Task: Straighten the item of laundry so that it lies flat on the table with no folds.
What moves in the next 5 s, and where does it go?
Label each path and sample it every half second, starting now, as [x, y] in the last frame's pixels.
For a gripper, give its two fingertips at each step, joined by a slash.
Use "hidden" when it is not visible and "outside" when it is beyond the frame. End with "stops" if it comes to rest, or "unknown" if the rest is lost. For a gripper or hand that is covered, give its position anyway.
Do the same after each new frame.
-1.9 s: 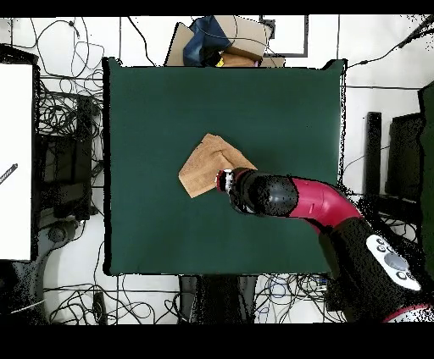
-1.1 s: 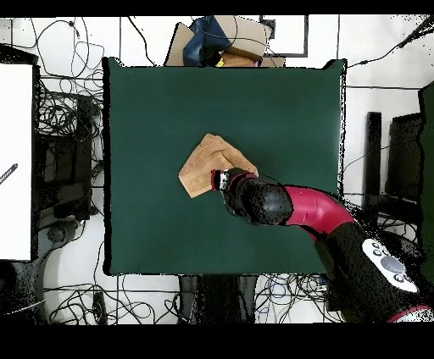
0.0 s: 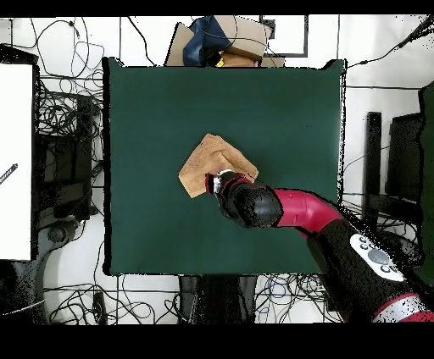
gripper: [211, 174]/[224, 173] [213, 173]/[226, 172] [229, 178]/[242, 178] [248, 185]/[261, 185] [253, 193]/[265, 195] [246, 213]/[258, 214] [247, 226]/[259, 228] [252, 229]/[264, 232] [251, 225]/[262, 228] [246, 220]/[257, 222] [245, 216]/[257, 219]

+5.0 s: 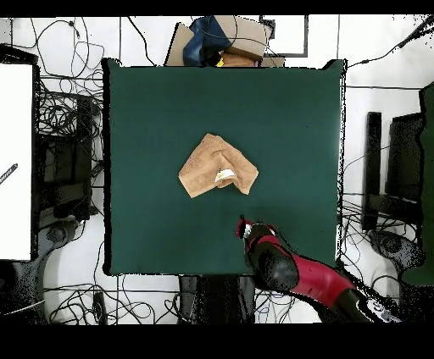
gripper: [245, 216]/[257, 219] [241, 215]/[253, 217] [238, 212]/[250, 213] [240, 198]/[251, 200] [245, 196]/[257, 197] [246, 195]/[258, 196] [251, 188]/[262, 189] [254, 183]/[265, 185] [254, 183]/[265, 185] [254, 182]/[265, 184] [251, 180]/[262, 182]

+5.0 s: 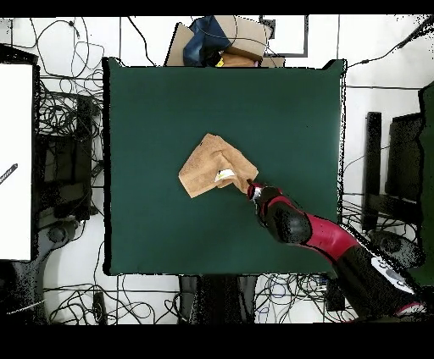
tan towel: [217, 166] [217, 166] [217, 166] [216, 166] [216, 166] [215, 166] [213, 165] [210, 163] [208, 162] [208, 163] [209, 166]
gripper: [250, 180]/[261, 182] [249, 178]/[260, 180] [249, 178]/[260, 180] [245, 178]/[256, 180] [245, 178]/[245, 178] [245, 178]/[245, 178] [236, 181]/[236, 181] [223, 182]/[223, 182] [213, 184]/[213, 184] [213, 187]/[213, 187] [212, 195]/[212, 195]

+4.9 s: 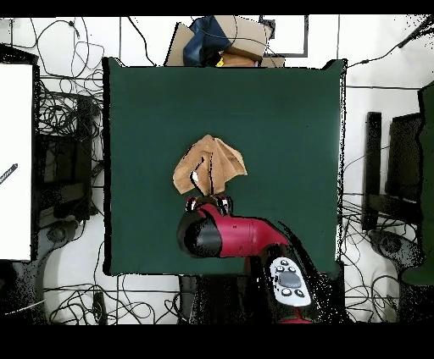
tan towel: [209, 165] [209, 173] [209, 182] [210, 189] [212, 194] [213, 198] [213, 206] [211, 228] stops
gripper: [212, 194]/[212, 194] [206, 207]/[206, 207] [208, 223]/[208, 223] [209, 234]/[209, 234] [211, 242]/[211, 242] [206, 250]/[206, 250] [204, 258]/[204, 258] [198, 285]/[198, 285] [187, 281]/[187, 281] [180, 281]/[180, 281] [185, 288]/[185, 288]

